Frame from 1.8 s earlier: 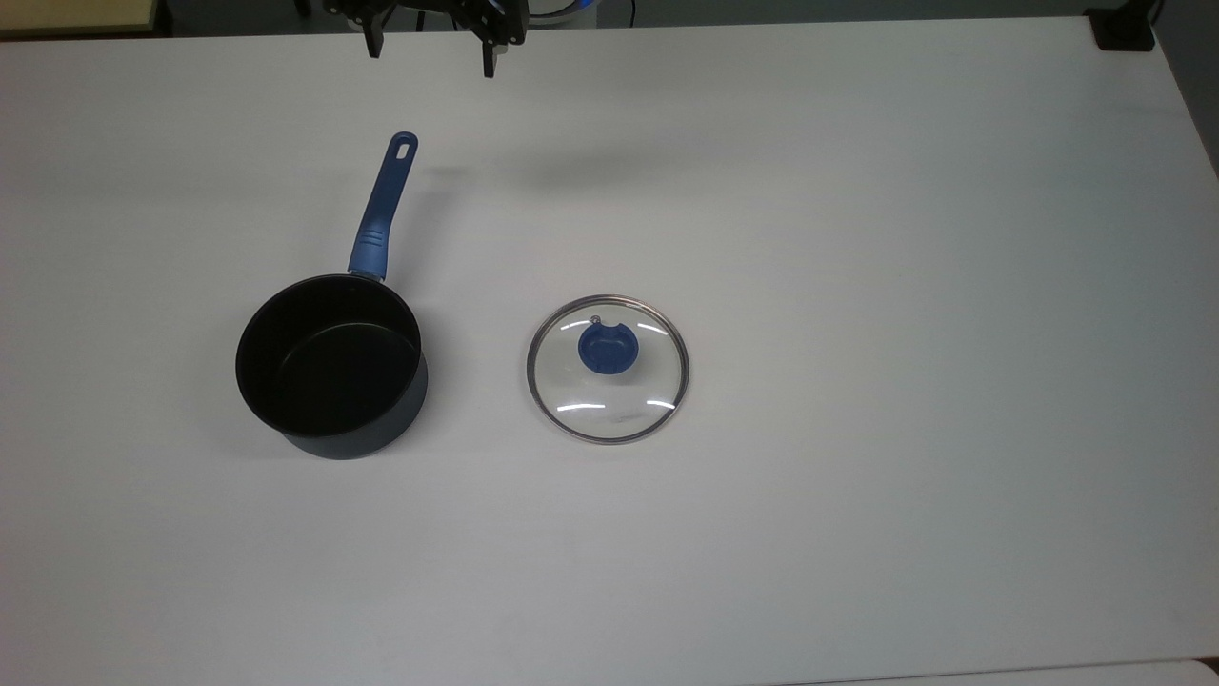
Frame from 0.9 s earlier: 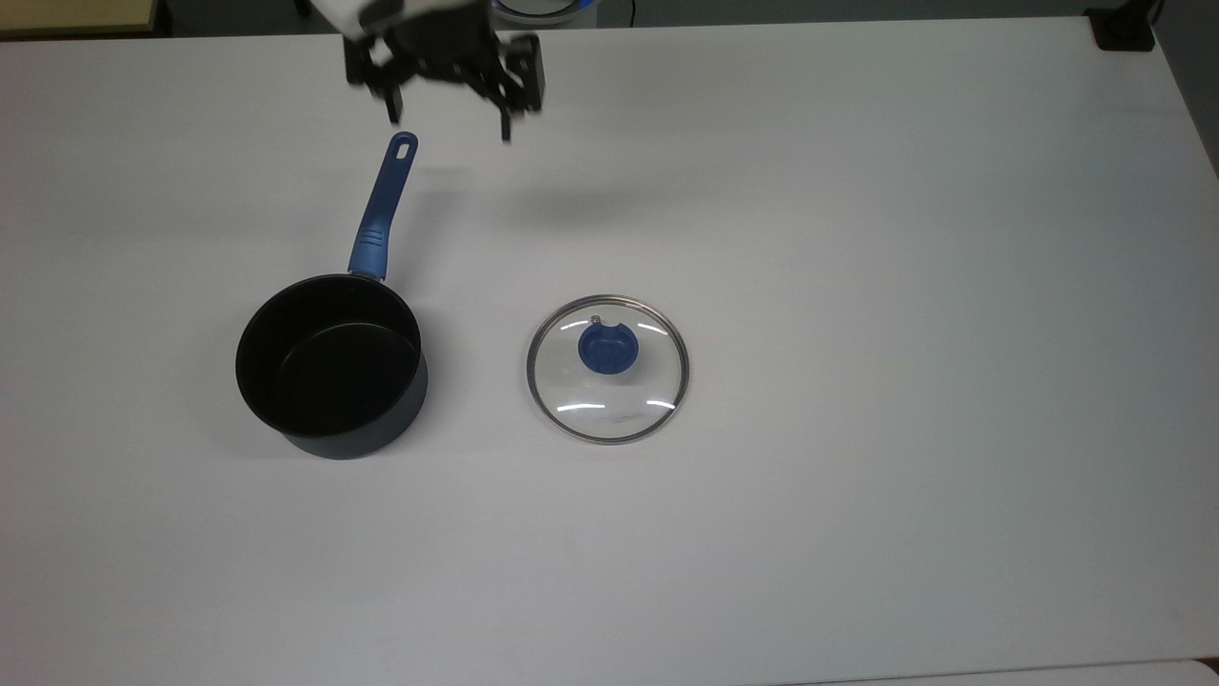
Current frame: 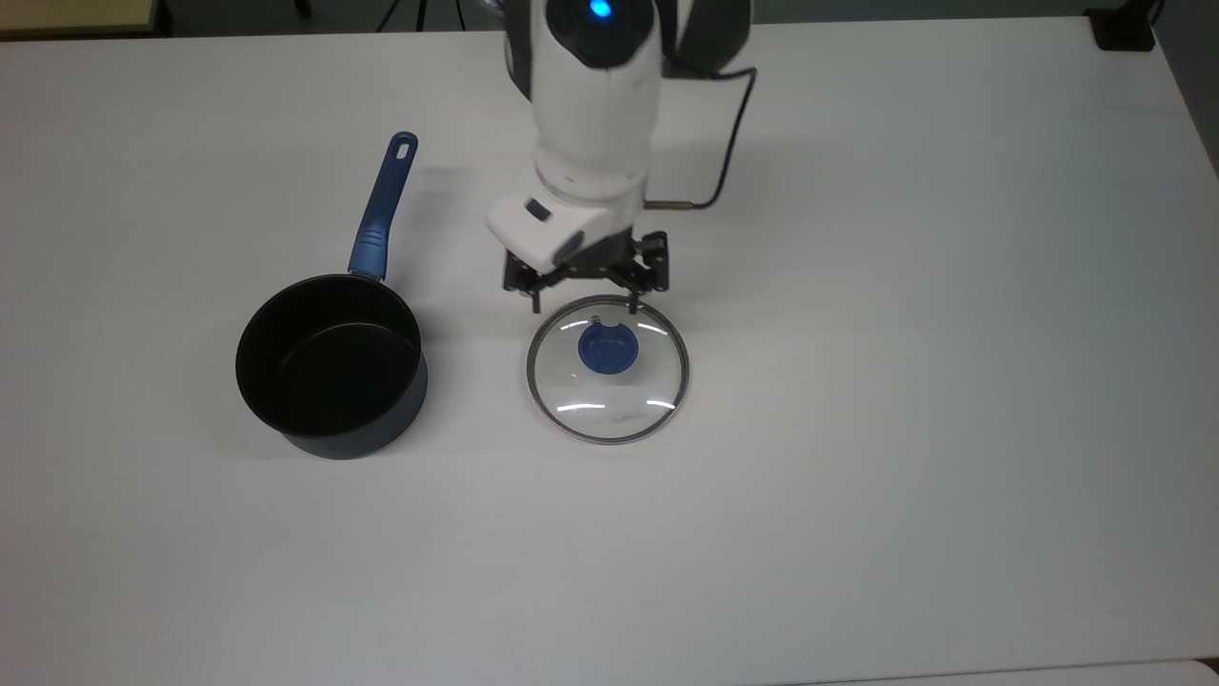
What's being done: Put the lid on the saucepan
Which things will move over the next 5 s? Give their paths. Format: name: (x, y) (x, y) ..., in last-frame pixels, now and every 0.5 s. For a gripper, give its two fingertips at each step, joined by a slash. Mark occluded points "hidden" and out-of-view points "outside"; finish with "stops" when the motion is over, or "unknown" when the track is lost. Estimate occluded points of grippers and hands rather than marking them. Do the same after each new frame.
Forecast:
glass lid with blue knob: (608, 368) (608, 368) (608, 368) (609, 368) (609, 368) (604, 362) (559, 337) (457, 330) (359, 335) (320, 347) (317, 357)
gripper: (543, 310)/(631, 310) (569, 343)/(653, 343) (572, 348)/(653, 348) (581, 353)/(645, 353) (584, 354)/(642, 354) (575, 349)/(637, 349) (527, 305)/(594, 306) (406, 292)/(476, 298) (314, 305)/(382, 317) (281, 317)/(348, 330) (280, 328)/(345, 342)

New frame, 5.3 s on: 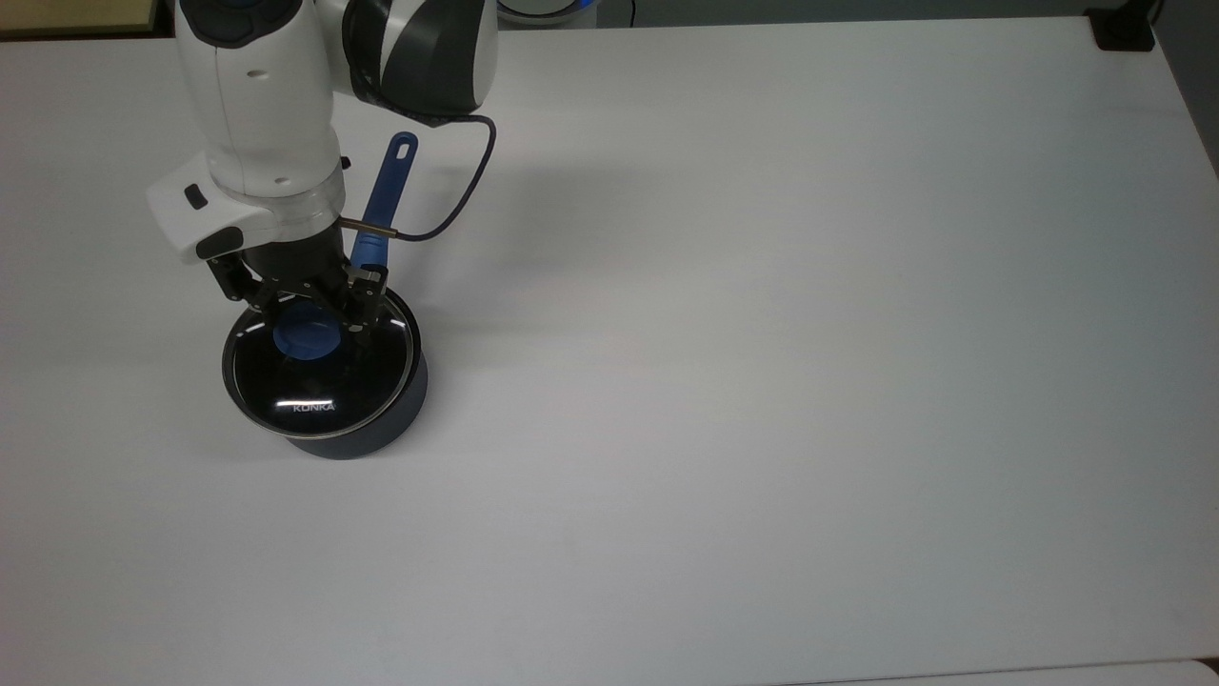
gripper: (281, 329)/(346, 342) (286, 331)/(350, 344) (286, 331)/(350, 342) (291, 324)/(355, 334) (295, 321)/(358, 330) (297, 322)/(361, 332) (297, 323)/(361, 333) (287, 319)/(377, 334) (285, 274)/(379, 287) (377, 155)/(477, 158) (410, 89)/(512, 88)

